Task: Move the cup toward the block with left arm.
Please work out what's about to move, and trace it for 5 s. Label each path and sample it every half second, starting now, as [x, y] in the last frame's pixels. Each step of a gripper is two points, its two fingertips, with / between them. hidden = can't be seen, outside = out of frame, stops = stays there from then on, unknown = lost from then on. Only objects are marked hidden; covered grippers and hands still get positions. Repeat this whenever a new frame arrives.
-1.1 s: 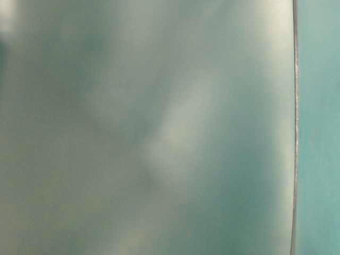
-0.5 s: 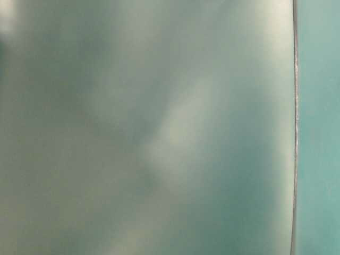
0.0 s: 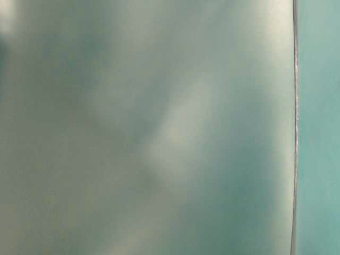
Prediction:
robot's left gripper: outside outside [173, 155]/[160, 165] [232, 59]/[237, 39] outside outside outside outside outside outside outside

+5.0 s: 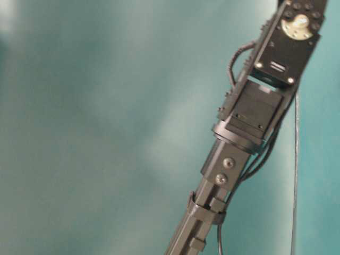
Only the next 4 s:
orange cup: hidden hidden hidden hidden hidden [302, 42] [303, 33] [293, 27] [289, 25]
robot's left gripper: outside outside outside outside outside [275, 44]/[293, 25] [279, 34]/[299, 14] [265, 29]/[283, 8] [264, 28]/[281, 7]

